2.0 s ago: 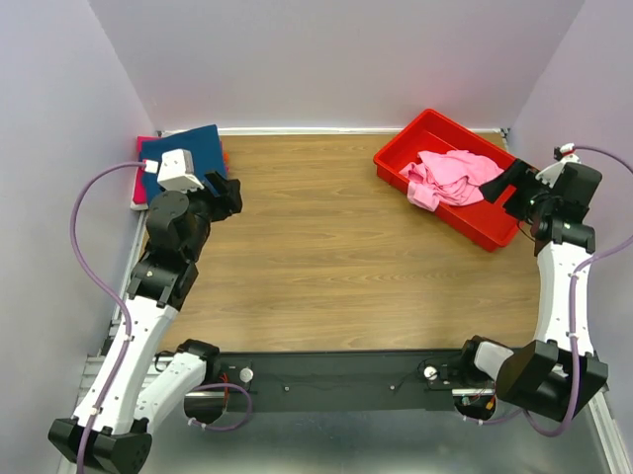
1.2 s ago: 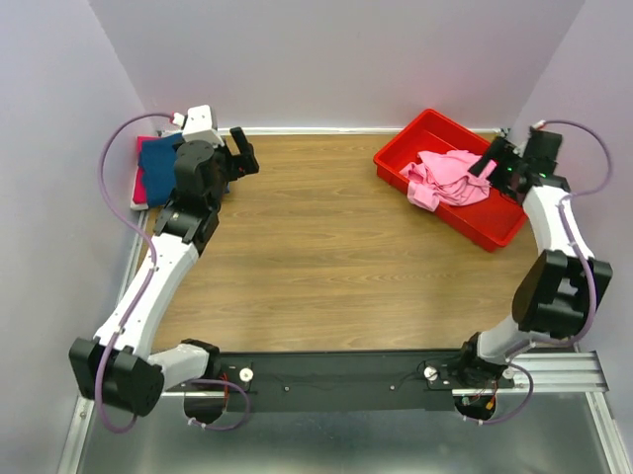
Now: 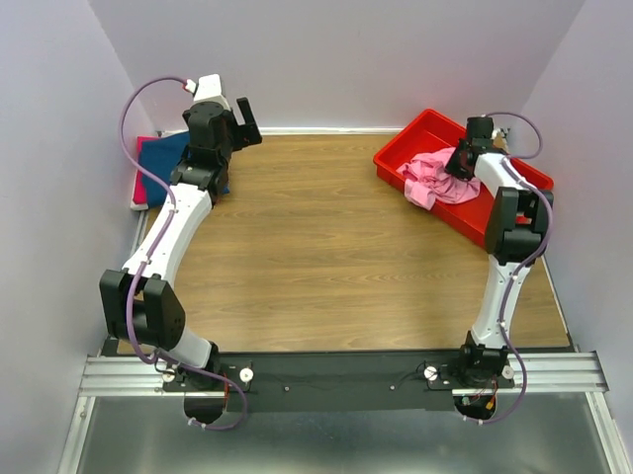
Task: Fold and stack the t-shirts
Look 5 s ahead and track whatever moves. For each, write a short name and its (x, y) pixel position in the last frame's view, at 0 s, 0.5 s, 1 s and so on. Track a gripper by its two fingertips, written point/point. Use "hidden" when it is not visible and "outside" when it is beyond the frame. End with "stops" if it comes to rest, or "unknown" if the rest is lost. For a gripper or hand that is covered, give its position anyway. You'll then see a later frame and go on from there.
pink t-shirt: (445, 178) (417, 150) (305, 186) (309, 287) (309, 287) (309, 287) (309, 287) (310, 287) (284, 227) (297, 193) (309, 189)
robot's left gripper: (218, 129)/(251, 122) (218, 150)/(252, 150) (206, 157)/(242, 156) (215, 206)/(248, 203) (229, 264)/(258, 258) (230, 277)/(258, 271) (235, 287)/(254, 282) (253, 269)/(253, 269) (234, 94)/(234, 94) (245, 41)/(245, 41) (272, 46)/(272, 46)
robot's right gripper: (448, 172)/(448, 172) (410, 111)/(410, 111) (337, 127)/(337, 127) (369, 217)/(400, 224) (333, 239)/(359, 236) (314, 256)/(336, 249) (315, 249)/(330, 244) (326, 243)/(326, 243) (359, 169)/(359, 169) (405, 207)/(405, 207) (428, 208)/(428, 208)

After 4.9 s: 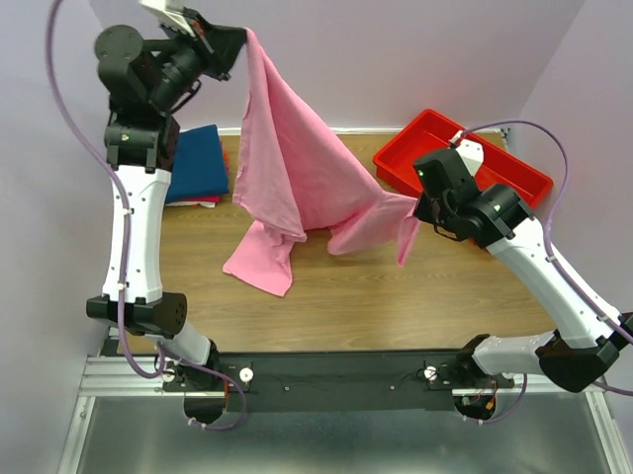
pink t-shirt: (302, 180) (341, 225) (335, 244) (334, 248) (334, 248) (334, 248) (334, 248) (337, 248) (338, 248) (335, 239) (332, 171)
robot's left gripper: (246, 29)/(246, 29) (383, 117)/(383, 117) (266, 142)/(289, 138) (208, 250)/(224, 244) (218, 262)/(228, 258) (222, 261)/(231, 257) (226, 259)/(233, 256) (237, 259)/(237, 259) (238, 259)/(238, 259) (239, 237)/(239, 237) (192, 102)/(192, 102)
robot's right gripper: (424, 206)/(424, 206) (434, 222)/(436, 224) (405, 213)/(430, 219) (340, 205)/(361, 207) (322, 207)/(342, 207) (320, 207)/(340, 207) (314, 209)/(333, 209) (302, 218)/(320, 215) (307, 214)/(317, 212) (316, 202)/(316, 202) (413, 82)/(413, 82)

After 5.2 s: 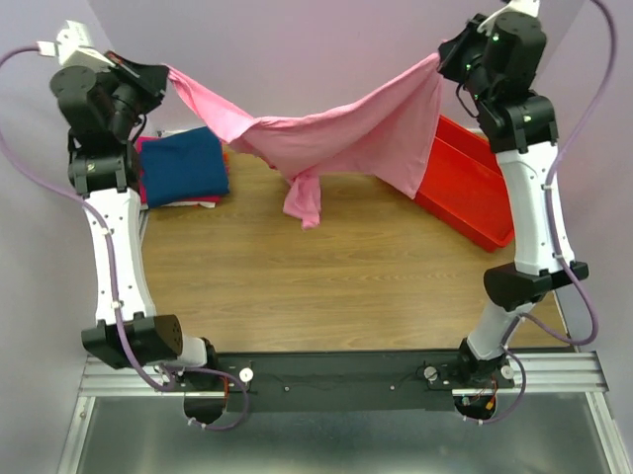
pink t-shirt: (331, 137) (292, 120) (302, 167) (301, 145) (280, 147) (290, 210) (317, 262) (328, 270) (328, 270) (328, 270) (324, 247)
robot's left gripper: (162, 65)/(162, 65) (45, 33)/(45, 33) (137, 8)/(137, 8) (158, 13)/(158, 13) (45, 48)/(45, 48) (65, 38)/(65, 38) (233, 120)/(245, 118) (239, 141)/(255, 140) (248, 236)/(262, 233) (250, 247)/(264, 244) (255, 214)/(268, 211)
robot's right gripper: (443, 46)/(443, 46) (551, 22)/(551, 22) (484, 45)/(484, 45) (469, 66)/(469, 66) (525, 86)/(525, 86) (524, 94)/(524, 94) (434, 169)/(434, 169) (418, 144)/(444, 150) (380, 209)/(403, 213) (378, 239)/(401, 244) (376, 216)/(398, 222)

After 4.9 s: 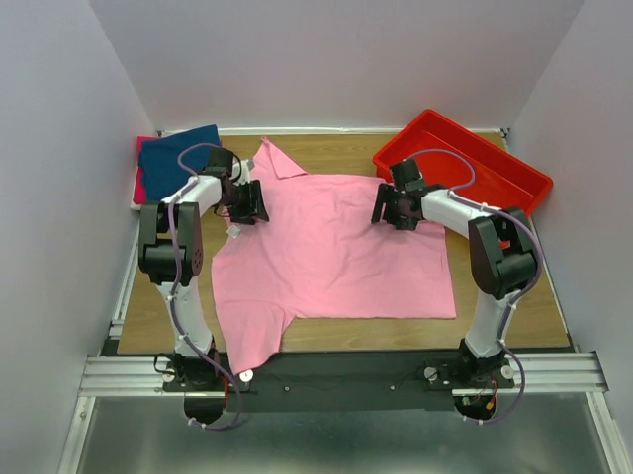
pink t-shirt: (324, 251) (321, 230) (320, 229) (320, 229) (316, 216) (315, 206) stops
robot's left gripper: (254, 223)/(267, 220) (255, 188)/(268, 186) (246, 220)/(260, 218) (241, 257)/(256, 255) (241, 225)/(256, 223) (238, 204)/(253, 202) (208, 261)/(220, 255) (211, 282)/(218, 277) (206, 281)/(212, 276) (207, 283)/(213, 279) (218, 276)/(218, 276)
robot's right gripper: (374, 221)/(397, 227) (373, 200)/(395, 205) (366, 205)/(388, 210) (362, 237)/(385, 242) (358, 223)/(380, 229) (355, 209)/(377, 215) (352, 202)/(373, 207) (353, 208)/(375, 213) (355, 210)/(377, 215) (356, 210)/(378, 215) (370, 223)/(393, 229)

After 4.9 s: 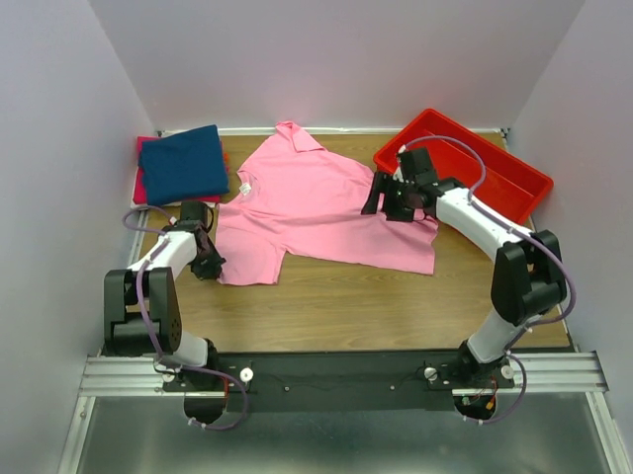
pink t-shirt: (316, 206) (316, 206) (316, 206) (316, 206) (316, 207) (318, 214) (317, 222) (318, 226) (321, 223) (323, 215) (325, 208)
robot's left gripper: (217, 276)/(217, 276) (215, 275)/(215, 275) (217, 271)/(217, 271) (217, 270)/(217, 270) (214, 268)/(214, 268) (209, 264)/(209, 264) (206, 274)/(206, 274) (204, 274)/(204, 274) (216, 231)/(216, 231) (231, 188)/(231, 188) (234, 161)/(234, 161)
robot's right gripper: (364, 212)/(386, 218) (399, 253)/(416, 261) (427, 258)/(441, 266) (430, 269)/(440, 275) (430, 270)/(430, 270) (430, 287)/(430, 287) (432, 300)/(432, 300) (429, 310)/(429, 310) (422, 296)/(422, 296) (427, 270)/(427, 270) (436, 257)/(436, 257)

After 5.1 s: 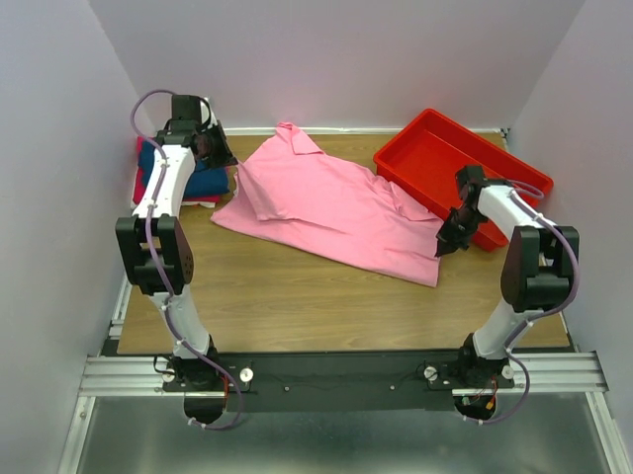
pink t-shirt: (325, 206) (325, 204) (325, 205) (325, 205) (324, 209) (319, 232) (316, 247) stops
robot's left gripper: (235, 161)/(235, 161) (236, 153)/(236, 153) (237, 155)/(251, 150) (256, 201)/(271, 198) (255, 211)/(270, 208) (244, 234)/(260, 230) (236, 255)/(252, 251) (236, 256)/(250, 252) (242, 262)/(252, 260) (251, 265)/(252, 265) (260, 244)/(260, 244)
robot's right gripper: (438, 256)/(438, 256) (440, 248)/(440, 248) (433, 229)/(450, 241) (394, 225)/(411, 236) (385, 243)/(402, 253) (383, 272)/(401, 283) (382, 287)/(401, 297) (380, 276)/(399, 287) stops

